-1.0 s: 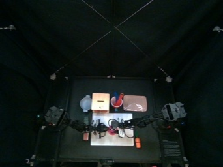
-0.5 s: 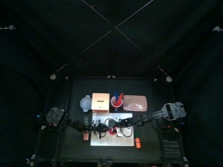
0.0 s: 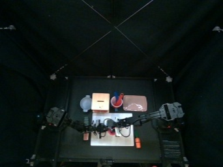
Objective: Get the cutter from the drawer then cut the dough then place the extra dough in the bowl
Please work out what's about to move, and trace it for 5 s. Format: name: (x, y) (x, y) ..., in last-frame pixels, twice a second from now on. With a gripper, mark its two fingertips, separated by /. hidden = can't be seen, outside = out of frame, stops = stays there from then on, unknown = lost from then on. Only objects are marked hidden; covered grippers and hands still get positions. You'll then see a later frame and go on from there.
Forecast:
pink dough: (112, 130) (112, 130) (111, 129) (112, 129) (111, 129) (109, 128) (109, 128) (109, 128) (109, 128) (110, 128) (105, 122)
small red round cutter: (112, 130) (112, 129) (112, 127) (115, 125) (121, 126) (124, 126) stops
left gripper: (109, 128)/(109, 129) (109, 128)/(109, 129) (109, 128)/(109, 129) (109, 128)/(109, 129) (107, 127)/(107, 128) (106, 126)/(106, 128) (106, 125)/(105, 128) (107, 124)/(103, 129) (107, 124)/(104, 129) (106, 126)/(105, 127) (104, 118)/(104, 119)
right gripper: (112, 128)/(112, 130) (112, 127)/(112, 129) (112, 125)/(112, 128) (115, 124)/(115, 126) (120, 124)/(121, 126) (123, 123)/(123, 126) (121, 122)/(122, 127) (120, 120)/(120, 128) stops

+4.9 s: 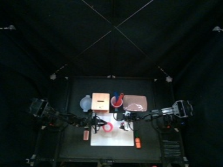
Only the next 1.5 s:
pink dough: (108, 127) (96, 102) (88, 103) (85, 103)
left gripper: (107, 123)/(107, 124) (94, 99)/(94, 100) (87, 100)/(87, 101) (85, 101)/(85, 102)

